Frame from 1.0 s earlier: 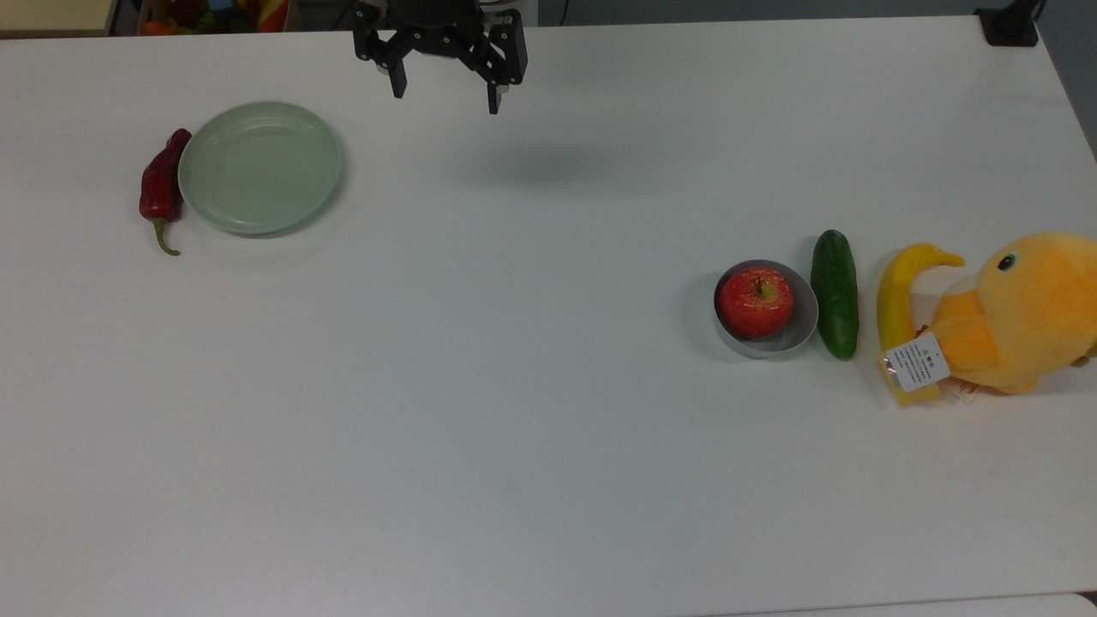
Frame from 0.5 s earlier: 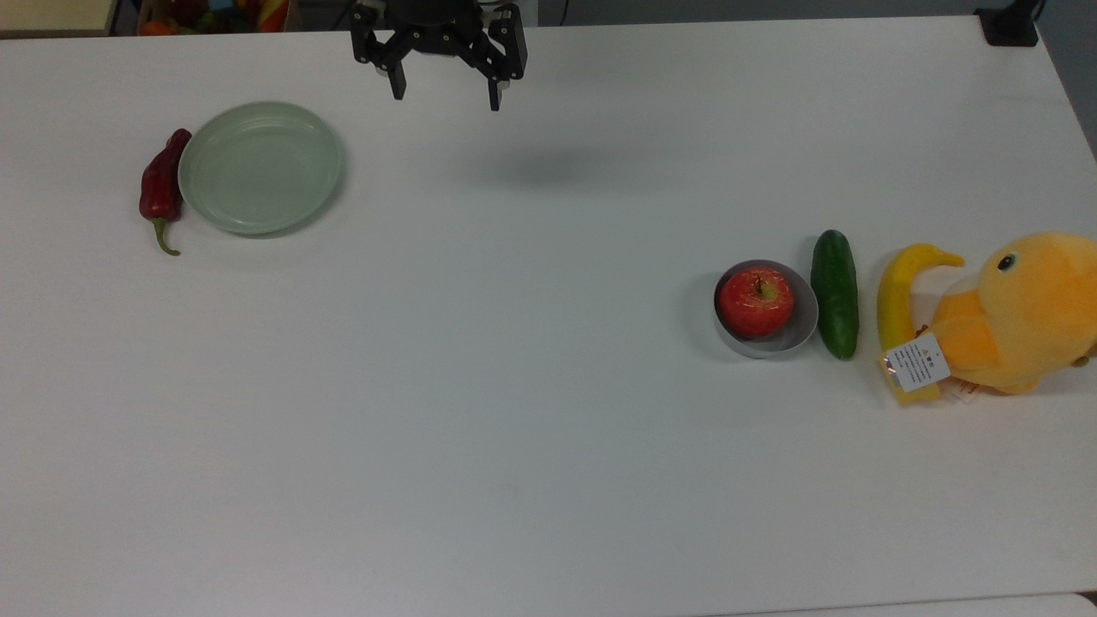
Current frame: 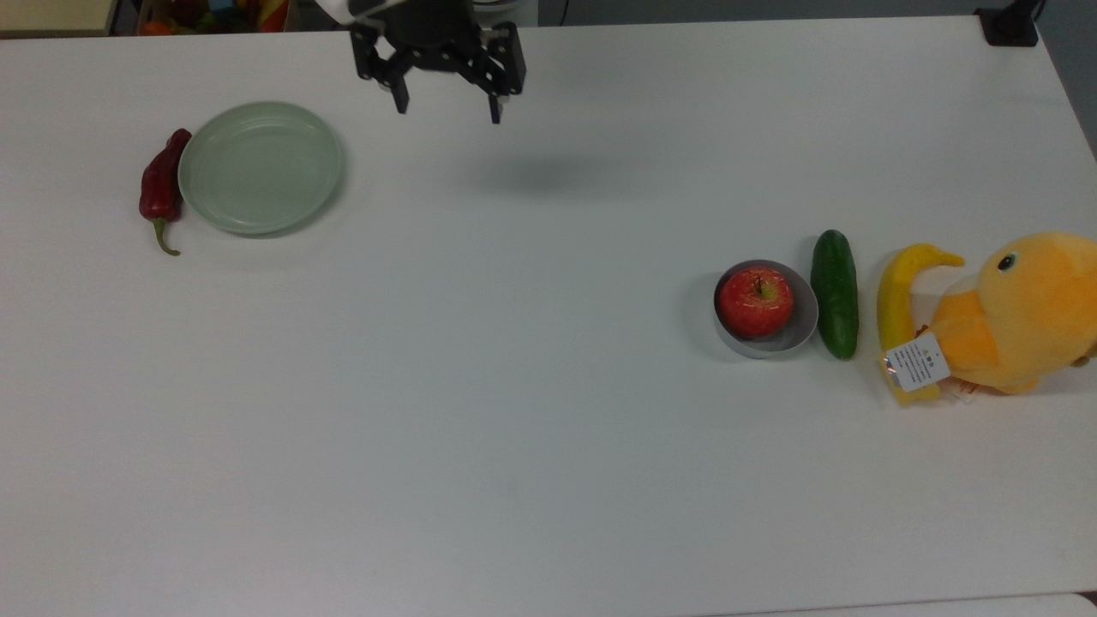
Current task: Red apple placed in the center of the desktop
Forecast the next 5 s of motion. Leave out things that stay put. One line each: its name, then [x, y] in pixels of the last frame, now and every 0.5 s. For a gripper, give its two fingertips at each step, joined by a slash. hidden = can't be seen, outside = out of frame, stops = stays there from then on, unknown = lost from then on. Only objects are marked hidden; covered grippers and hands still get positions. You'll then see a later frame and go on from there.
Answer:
red apple: [756, 303] [756, 303] [756, 303] [756, 303] [756, 303] [764, 303] [764, 305] [761, 307] [779, 295] [722, 254] [611, 203]
black two-finger gripper: [403, 111]/[497, 123] [521, 167]/[618, 171] [643, 251]/[741, 244] [706, 280]/[799, 267] [720, 296]/[807, 278] [734, 307]/[814, 286] [732, 310]/[811, 290] [735, 313]/[798, 296] [752, 301]/[818, 285] [693, 258]/[763, 249] [579, 206]/[652, 206]

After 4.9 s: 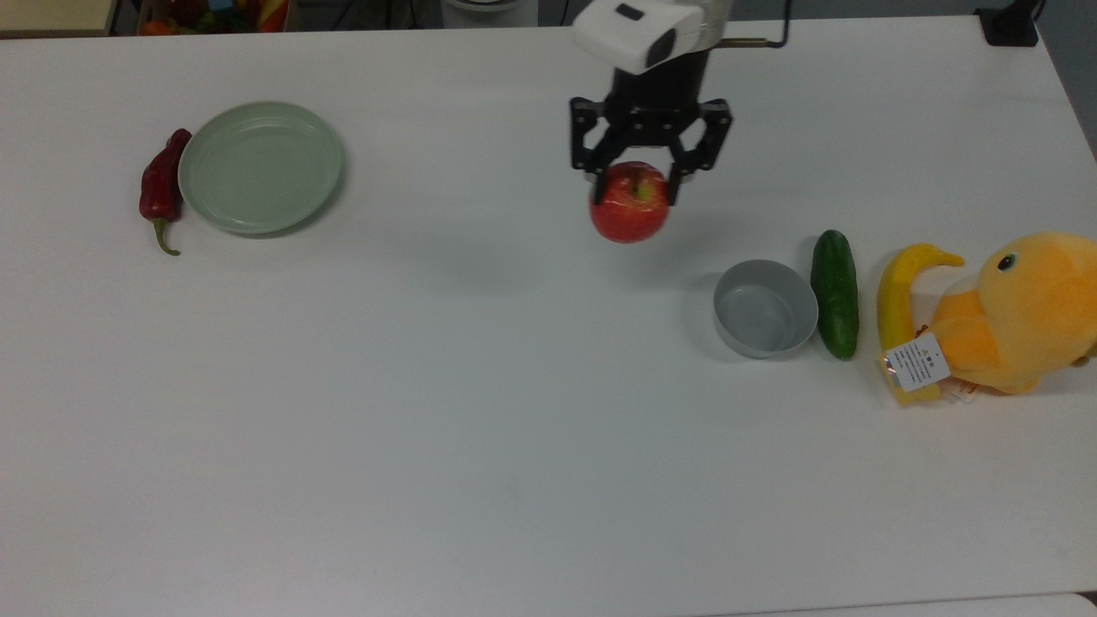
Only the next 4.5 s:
red apple: [629, 202] [534, 207] [533, 248] [541, 266] [536, 267] [509, 218] [486, 181] [485, 171] stops
black two-finger gripper: [596, 204]/[670, 204] [502, 212]/[571, 214] [502, 253]/[567, 253] [510, 269]/[575, 269] [505, 269]/[586, 268] [501, 268]/[585, 267] [466, 231]/[553, 237] [451, 207]/[540, 213] [438, 166]/[530, 175] [417, 103]/[511, 117]

